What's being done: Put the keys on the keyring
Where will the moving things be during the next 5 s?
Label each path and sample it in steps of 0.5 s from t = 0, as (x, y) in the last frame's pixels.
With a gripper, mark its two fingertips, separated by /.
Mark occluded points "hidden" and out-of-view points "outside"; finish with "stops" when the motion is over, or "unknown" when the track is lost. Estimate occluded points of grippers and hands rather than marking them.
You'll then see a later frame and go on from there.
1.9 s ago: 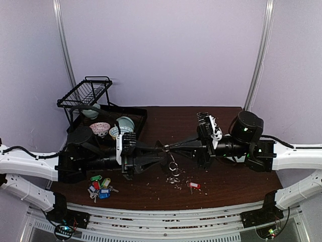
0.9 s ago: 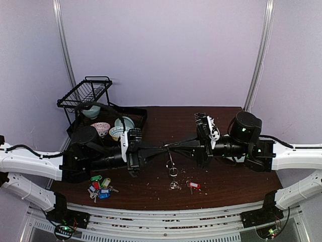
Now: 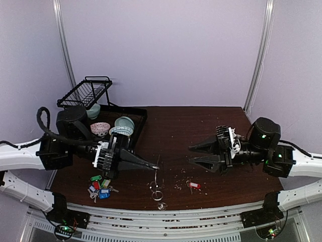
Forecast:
metal keyring plate with rings: (158, 180) (167, 178) (156, 176) (146, 174) (146, 173) (145, 174) (147, 177) (156, 173) (161, 169) (162, 175) (163, 181)
key with red tag: (193, 186) (193, 186) (193, 186) (193, 186) (193, 186) (192, 186) (188, 176) (184, 160) (181, 157) (178, 162) (174, 167)
left gripper: (158, 166)/(157, 168) (164, 158)/(163, 159) (155, 162)/(155, 164) (145, 164)/(145, 166) (142, 164)/(142, 166) (143, 164)/(143, 166) (147, 166)/(147, 168) (157, 165)/(157, 167) (162, 162)/(162, 164) (162, 165)/(162, 167) (162, 168)/(162, 170)
right gripper: (189, 148)/(189, 160) (188, 143)/(183, 152) (190, 161)/(189, 166) (189, 177)/(192, 180) (188, 181)/(191, 184) (187, 182)/(189, 183) (184, 170)/(186, 172) (183, 155)/(184, 157) (181, 153)/(181, 155) (176, 156)/(177, 158) (172, 160)/(173, 162)

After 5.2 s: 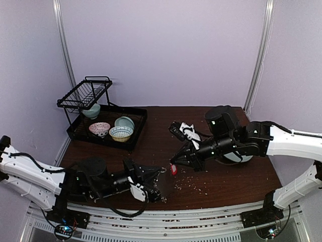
key with red tag: (173, 169) (170, 171) (167, 173) (167, 175) (169, 175) (166, 174) (166, 174) (167, 175) (167, 177) (174, 177) (182, 176)
right gripper: (171, 161)/(171, 163) (168, 163)/(169, 165) (166, 167)/(167, 169) (165, 168)/(166, 170) (166, 168)/(167, 170) (164, 166)/(165, 168) (164, 167)/(165, 169) (164, 168)/(165, 170) (166, 169)/(166, 171) (173, 168)/(173, 171) (181, 166)/(182, 169)

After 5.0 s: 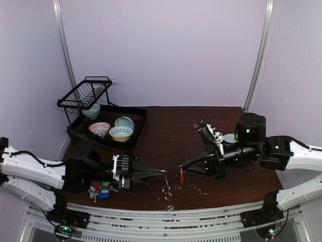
metal keyring plate with rings: (167, 188) (170, 177) (173, 177) (159, 167) (152, 163) (152, 164) (156, 167) stops
key with red tag: (182, 176) (186, 174) (185, 171) (181, 161) (174, 156) (168, 159) (164, 164) (163, 167) (162, 169) (163, 171) (164, 174)
left gripper: (165, 171)/(165, 173) (170, 162)/(170, 165) (174, 164)/(174, 166) (163, 158)/(163, 160) (157, 164)/(157, 166) (156, 165)/(156, 167) (156, 167)/(156, 169) stops
right gripper: (181, 166)/(182, 169) (185, 164)/(185, 167) (184, 162)/(185, 164) (180, 152)/(181, 154) (172, 148)/(173, 150) (167, 153)/(167, 154) (162, 158)/(163, 159) (160, 160)/(161, 162) (159, 163)/(160, 164) (159, 164)/(160, 166) (159, 167)/(160, 169)

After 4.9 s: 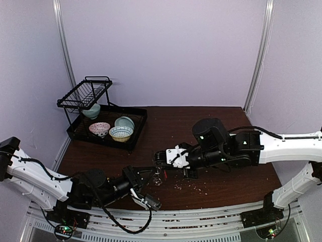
metal keyring plate with rings: (156, 169) (156, 171) (156, 172) (155, 174) (156, 172) (159, 166) (162, 164) (165, 163) (167, 165) stops
key with red tag: (165, 173) (164, 175) (164, 176) (163, 177) (162, 175) (163, 168) (164, 164) (164, 161) (161, 161) (162, 164) (165, 164)
left gripper: (156, 168)/(156, 170) (156, 169)/(156, 171) (156, 169)/(156, 171) (156, 169)/(156, 171) (157, 166)/(157, 168) (159, 160)/(159, 162) (159, 156)/(159, 158) (158, 155)/(159, 157) (158, 154)/(159, 156) (159, 156)/(160, 158) (159, 156)/(161, 158)
right gripper: (159, 167)/(160, 168) (159, 168)/(160, 169) (159, 169)/(160, 170) (159, 170)/(159, 171) (159, 168)/(159, 169) (159, 161)/(159, 163) (158, 149)/(158, 153) (157, 133)/(155, 141) (169, 141)/(170, 152) (167, 146)/(167, 153) (166, 150)/(166, 153)

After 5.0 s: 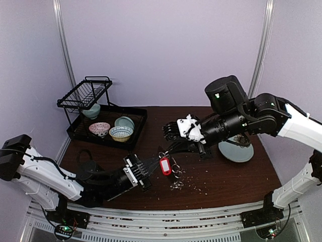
metal keyring plate with rings: (169, 167) (164, 161) (157, 163) (154, 162) (155, 161) (158, 160) (158, 161) (156, 162) (156, 162) (158, 162) (156, 161)
key with red tag: (165, 165) (161, 157) (155, 155) (153, 153) (152, 152) (152, 152) (153, 152) (153, 154) (151, 157) (150, 157) (149, 152)
left gripper: (160, 156)/(162, 158) (149, 151)/(155, 160) (151, 143)/(153, 151) (151, 138)/(153, 147) (153, 135)/(155, 143) (156, 137)/(157, 141) (157, 139)/(157, 141) (156, 142)/(156, 144) (154, 145)/(154, 147) (153, 147)/(154, 150) (151, 149)/(153, 155)
right gripper: (166, 151)/(167, 153) (163, 145)/(163, 147) (158, 144)/(158, 146) (157, 140)/(158, 143) (157, 138)/(158, 141) (157, 138)/(158, 141) (158, 139)/(158, 142) (159, 136)/(158, 143) (157, 137)/(157, 145) (154, 143)/(155, 147) (153, 140)/(153, 143)

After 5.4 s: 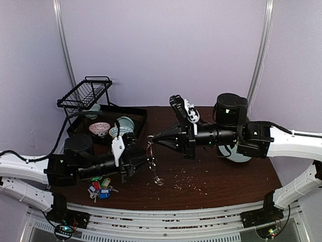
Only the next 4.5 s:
metal keyring plate with rings: (153, 160) (155, 159) (157, 157) (165, 146) (162, 142) (161, 144) (161, 145) (159, 144) (151, 144) (144, 150)
key with red tag: (148, 149) (149, 146) (151, 142) (158, 138) (163, 136) (163, 136) (162, 136) (159, 136) (158, 145) (159, 165)
left gripper: (149, 150)/(152, 158) (150, 149)/(154, 156) (151, 148)/(155, 153) (134, 144)/(142, 155) (145, 142)/(150, 153) (147, 143)/(149, 147) (148, 143)/(148, 145) (149, 144)/(149, 146) (144, 148)/(144, 150) (139, 156)/(140, 158)
right gripper: (152, 138)/(152, 140) (154, 134)/(154, 136) (156, 130)/(156, 132) (163, 123)/(164, 126) (164, 125)/(164, 127) (162, 124)/(163, 126) (161, 124)/(161, 126) (160, 125)/(160, 127) (173, 127)/(169, 134) (174, 136)/(168, 148)

